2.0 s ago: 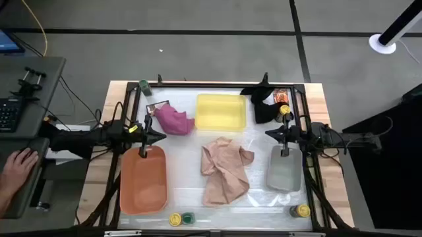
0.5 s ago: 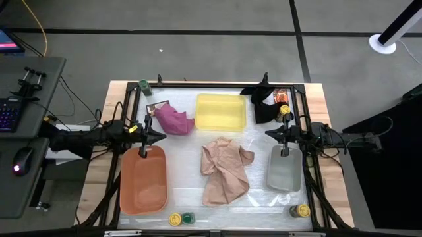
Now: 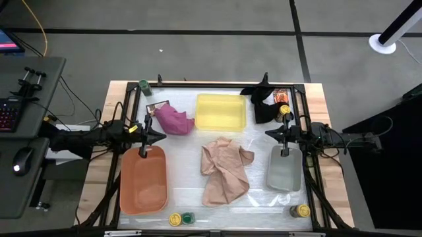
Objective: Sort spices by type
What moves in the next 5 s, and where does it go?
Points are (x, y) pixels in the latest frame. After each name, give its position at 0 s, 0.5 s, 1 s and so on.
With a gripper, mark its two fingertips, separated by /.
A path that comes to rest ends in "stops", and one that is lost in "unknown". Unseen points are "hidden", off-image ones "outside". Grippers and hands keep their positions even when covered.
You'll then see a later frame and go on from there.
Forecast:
robot's right gripper: (265, 133)/(265, 133) (265, 133)/(265, 133) (265, 133)/(265, 133) (265, 133)/(265, 133) (265, 133)/(265, 133) (265, 133)/(265, 133) (290, 113)/(289, 113) (293, 88)/(293, 88) (294, 102)/(295, 102) (283, 105)/(295, 101) (279, 110)/(290, 104)

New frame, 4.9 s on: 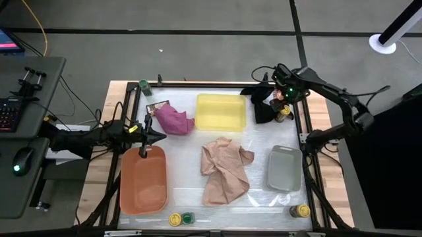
yellow-lidded spice jar: (283, 113) (283, 114) (284, 114) (280, 113) (267, 109) (253, 105) (244, 103) (239, 104) stops
robot's right gripper: (280, 109)/(291, 104) (280, 112)/(290, 105) (281, 115)/(291, 108) (286, 115)/(294, 110) (292, 113)/(299, 107) (267, 92)/(275, 87) (240, 108)/(244, 100) (239, 107)/(243, 99) (239, 108)/(244, 98) (236, 102)/(242, 92) (225, 96)/(231, 87)

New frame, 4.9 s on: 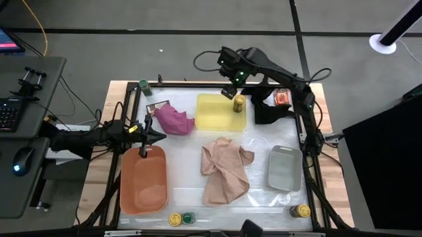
yellow-lidded spice jar: (300, 211) (300, 211) (300, 211) (300, 211) (300, 211) (300, 211) (300, 211) (300, 211) (300, 211) (300, 211) (253, 203)
robot's right gripper: (229, 94)/(235, 85) (211, 118)/(216, 107) (234, 143)/(239, 131) (286, 170)/(296, 164) (302, 205)/(311, 196) (304, 210)/(312, 201) (302, 210)/(311, 201) (302, 213)/(312, 205) (300, 216)/(309, 207) (300, 216)/(308, 208) (257, 201)/(263, 194)

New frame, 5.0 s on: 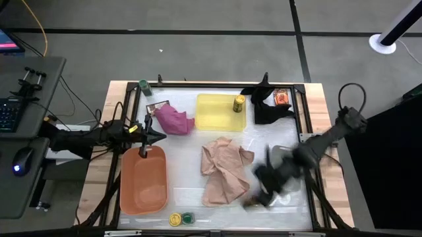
yellow-lidded spice jar: (253, 203) (244, 128) (241, 113) (240, 112) stops
robot's left gripper: (166, 136)/(166, 136) (166, 136)/(166, 136) (166, 136)/(166, 136) (166, 136)/(166, 136) (166, 136)/(166, 136) (166, 136)/(166, 136) (166, 136)/(166, 136) (158, 131)/(158, 131) (169, 111)/(169, 111) (186, 178)/(185, 179) (174, 213)/(174, 216)
robot's right gripper: (257, 201)/(263, 194) (239, 114)/(247, 112) (240, 119)/(248, 114) (240, 116)/(248, 112) (238, 115)/(248, 110) (238, 111)/(247, 103) (249, 144)/(257, 135) (258, 176)/(269, 170) (257, 169)/(266, 161) stops

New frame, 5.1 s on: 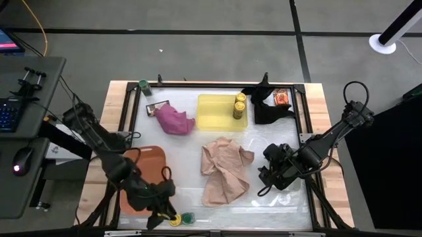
yellow-lidded spice jar: (175, 219) (175, 219) hidden hidden hidden hidden hidden hidden (204, 133) (216, 115) (222, 105)
robot's left gripper: (175, 216)/(175, 221) (174, 212)/(171, 226) (176, 212)/(173, 227) (177, 214)/(173, 229) (178, 209)/(175, 224) (180, 208)/(177, 222) (181, 207)/(178, 220) (178, 188)/(178, 198) (202, 117)/(206, 125) (219, 93)/(221, 100) (223, 97)/(224, 105)
robot's right gripper: (259, 169)/(267, 159) (258, 168)/(267, 158) (259, 166)/(268, 156) (260, 166)/(268, 156) (260, 166)/(268, 156) (260, 166)/(268, 156) (260, 166)/(268, 156) (261, 164)/(269, 153) (258, 158)/(267, 149) (243, 137)/(254, 134) (242, 133)/(253, 130)

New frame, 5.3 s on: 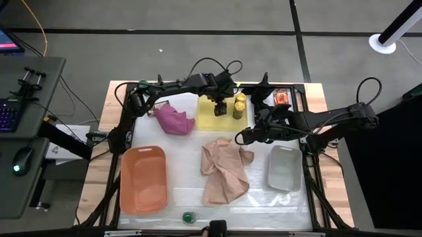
yellow-lidded spice jar: (221, 105) (221, 105) (221, 105) (222, 105) (224, 105) (222, 105) (224, 105) (226, 105) stops
robot's left gripper: (224, 96)/(225, 106) (225, 85)/(227, 95) (207, 97)/(207, 98) (214, 101)/(214, 101) (220, 103)/(220, 103) (215, 104)/(215, 104) (216, 106)/(216, 106) (221, 104)/(221, 105) (225, 105)/(225, 105) (216, 106)/(216, 106) (193, 175)/(193, 175)
robot's right gripper: (242, 133)/(253, 130) (242, 133)/(253, 129) (242, 133)/(253, 129) (242, 133)/(253, 129) (242, 133)/(253, 129) (242, 132)/(253, 129) (242, 132)/(253, 128) (242, 131)/(252, 128) (242, 131)/(252, 128) (242, 129)/(253, 125) (247, 143)/(255, 133)

